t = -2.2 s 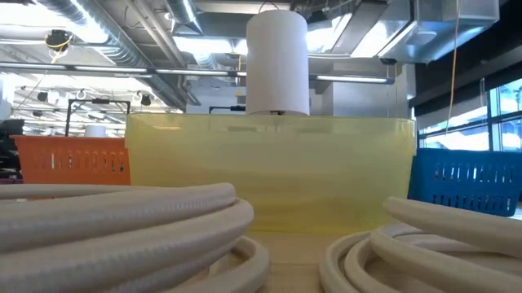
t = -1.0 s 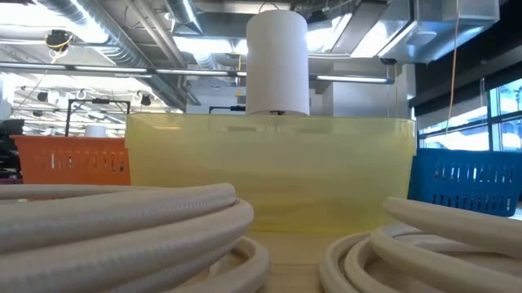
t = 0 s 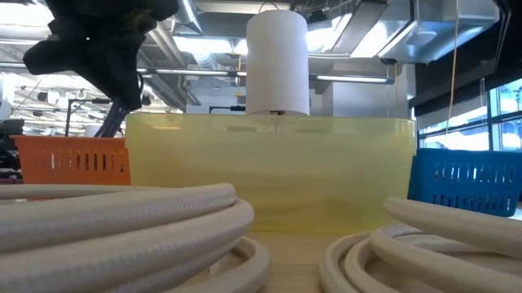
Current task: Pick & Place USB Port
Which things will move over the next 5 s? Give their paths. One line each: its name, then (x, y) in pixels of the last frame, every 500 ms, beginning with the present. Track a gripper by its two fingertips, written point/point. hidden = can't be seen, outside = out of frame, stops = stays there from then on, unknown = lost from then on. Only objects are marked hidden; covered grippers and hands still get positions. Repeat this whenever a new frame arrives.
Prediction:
white cable coil: (436, 251) (436, 251) (436, 251) (436, 251) (436, 251) (436, 251) (436, 251) (436, 251) (431, 246) (472, 248) (447, 136)
orange basket: (88, 173) (84, 173) (79, 173) stops
robot's left gripper: (135, 110)/(138, 109) (127, 147)/(129, 146) (129, 161)/(139, 159) (130, 105)/(148, 90) (60, 105)/(78, 97) (37, 67)/(38, 33) (47, 60)/(45, 26) stops
robot's right gripper: (501, 75)/(499, 73) (499, 74)/(499, 72) (500, 74)/(499, 72) (500, 74)/(499, 72) (502, 74)/(501, 73) outside outside outside outside outside outside

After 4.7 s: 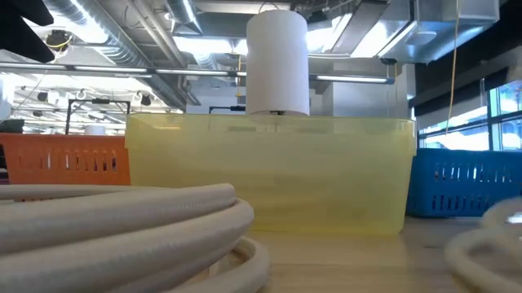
white cable coil: (502, 252) (410, 59) (325, 50) (293, 108) (279, 172) (277, 191) stops
robot's left gripper: (50, 57)/(46, 23) (50, 57)/(46, 23) (51, 56)/(48, 23) (52, 56)/(47, 23) (52, 56)/(47, 23) (60, 59)/(57, 27) (60, 62)/(56, 33) (50, 90)/(57, 76) (23, 109)/(45, 113) (27, 133)/(45, 144) (46, 162)/(59, 171)
robot's right gripper: outside outside (337, 10)/(337, 10) (286, 41)/(286, 41) (288, 135)/(288, 135) (278, 125)/(286, 126) (319, 22)/(326, 24) outside outside outside outside

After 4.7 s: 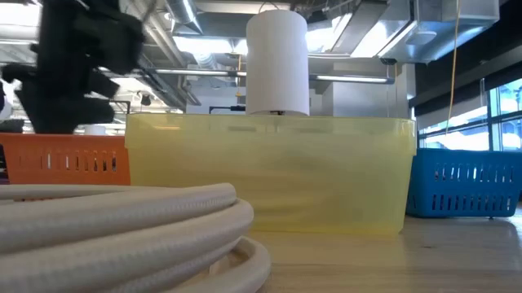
pink cable bundle: (11, 181) (11, 181) (11, 181) hidden hidden (140, 59) (110, 116) (114, 137) hidden hidden hidden
robot's left gripper: (42, 139)/(55, 150) (31, 171)/(42, 179) (26, 186)/(36, 192) (44, 188)/(44, 188) (142, 116)/(142, 116) (169, 51)/(169, 51) (141, 100)/(141, 100) (134, 147)/(134, 147) (142, 149)/(148, 147) (149, 98)/(165, 85) outside

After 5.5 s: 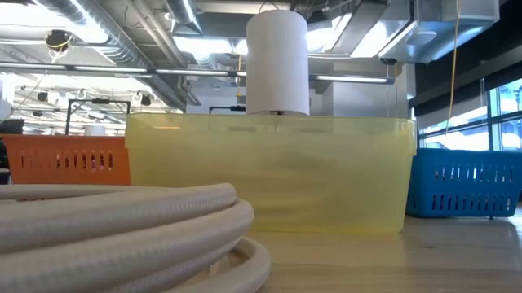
large white cable coil: (114, 243) (114, 243) (114, 243) (116, 243) (122, 243) (128, 218) (137, 234) (128, 241) (118, 242) stops

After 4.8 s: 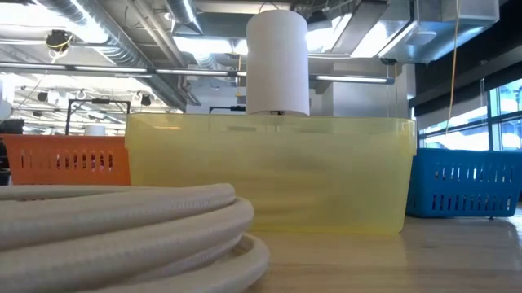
green cable bundle: hidden hidden hidden hidden hidden (442, 79) (425, 106) hidden hidden hidden hidden
robot's right gripper: outside outside outside outside (369, 7)/(371, 9) (440, 64)/(442, 65) (416, 119)/(419, 120) (396, 160)/(399, 161) (386, 155)/(394, 159) (387, 123)/(394, 127) (375, 54)/(379, 59)

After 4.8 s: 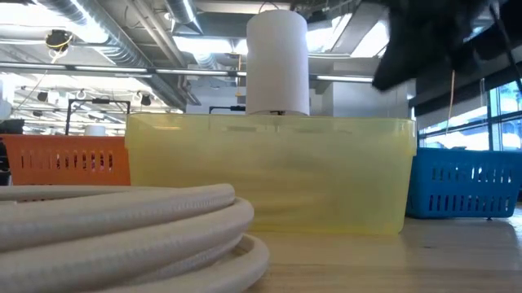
large white cable coil: (118, 242) (118, 242) (118, 242) (115, 242) (113, 220) (179, 100) (235, 14) (246, 63) (258, 113) (261, 167) (264, 172)
robot's left gripper: outside outside outside outside outside outside (202, 34)/(200, 35) (248, 53)/(247, 53) (239, 105)/(239, 105) (243, 161)/(242, 161) (250, 143)/(239, 138)
robot's right gripper: (374, 93)/(380, 96) (389, 20)/(391, 27) (392, 20)/(394, 27) (392, 20)/(395, 27) (392, 19)/(395, 26) (394, 21)/(397, 27) (398, 22)/(400, 29) (406, 30)/(408, 36) (410, 34)/(412, 40) (406, 33)/(408, 38) (406, 33)/(408, 38)

